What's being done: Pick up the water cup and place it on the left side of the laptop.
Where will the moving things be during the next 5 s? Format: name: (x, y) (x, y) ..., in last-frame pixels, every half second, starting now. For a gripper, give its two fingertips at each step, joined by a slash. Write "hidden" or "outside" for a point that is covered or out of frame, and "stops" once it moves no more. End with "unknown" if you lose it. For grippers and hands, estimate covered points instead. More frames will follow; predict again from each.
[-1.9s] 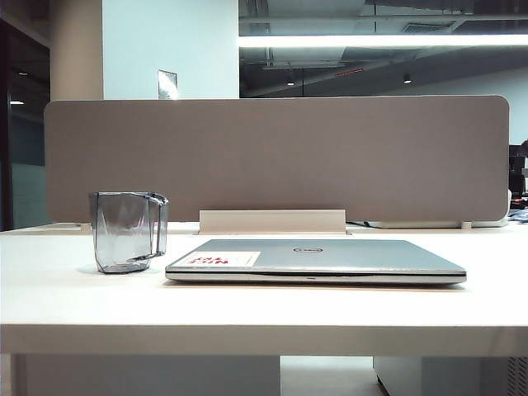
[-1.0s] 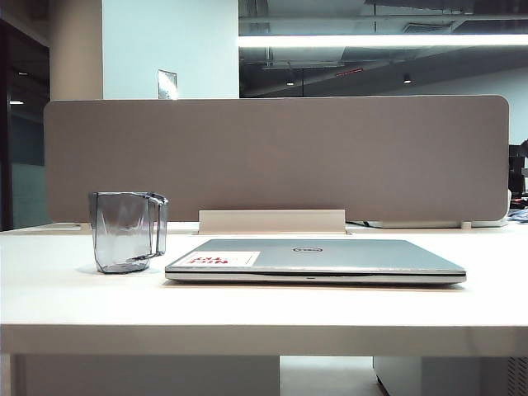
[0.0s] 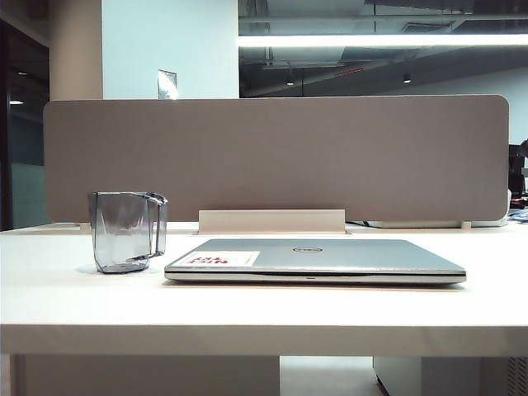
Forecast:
clear glass cup with handle: (126, 232) (126, 232) (126, 232) (126, 232) (126, 232) (126, 232) (126, 232) (124, 232) (110, 233) (96, 233) (83, 233)
robot's left gripper: outside outside (94, 103)/(94, 103) (168, 154)/(168, 154) (195, 158)/(195, 158) (205, 170)/(205, 170) (200, 191)/(200, 191) (184, 206)/(184, 206) (149, 222)/(149, 222) (111, 219)/(111, 219) (79, 212)/(79, 212)

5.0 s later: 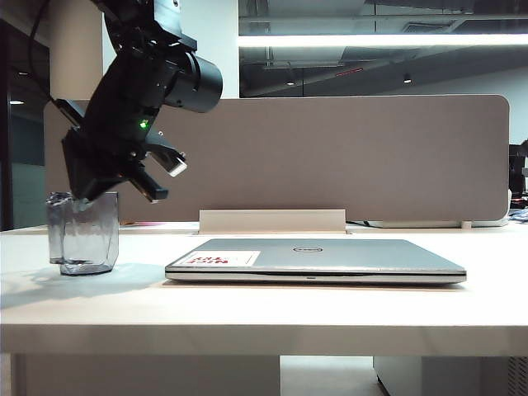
clear glass cup with handle: (83, 233) (72, 233) (66, 233) stops
robot's left gripper: (79, 212)/(79, 212) (51, 203)/(51, 203) (26, 207)/(26, 207) (50, 104)/(50, 104) (71, 49)/(72, 49) (33, 148)/(33, 148) outside outside/(4, 235) outside/(20, 230) outside/(10, 234) (8, 218)/(27, 218)

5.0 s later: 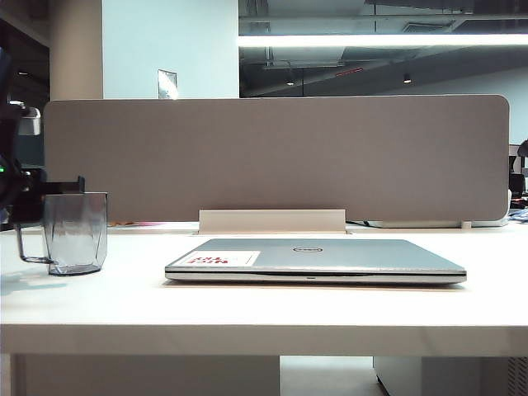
clear glass cup with handle: (66, 233) (67, 232) (92, 227) (111, 231) (123, 231) (125, 233) (129, 233) (133, 233) stops
robot's left gripper: (7, 219)/(26, 218) (24, 215)/(25, 215) (51, 211)/(52, 211) (73, 217)/(74, 217) (87, 221)/(88, 221) (87, 222)/(92, 221) (93, 217)/(101, 216) (93, 221)/(103, 220) (74, 211)/(85, 210) (74, 137)/(80, 136) (16, 97)/(23, 95)

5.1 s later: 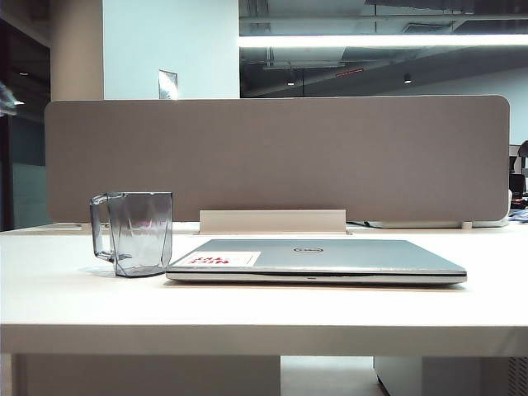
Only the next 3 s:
robot's left gripper: (4, 97)/(11, 96) outside outside outside outside outside outside

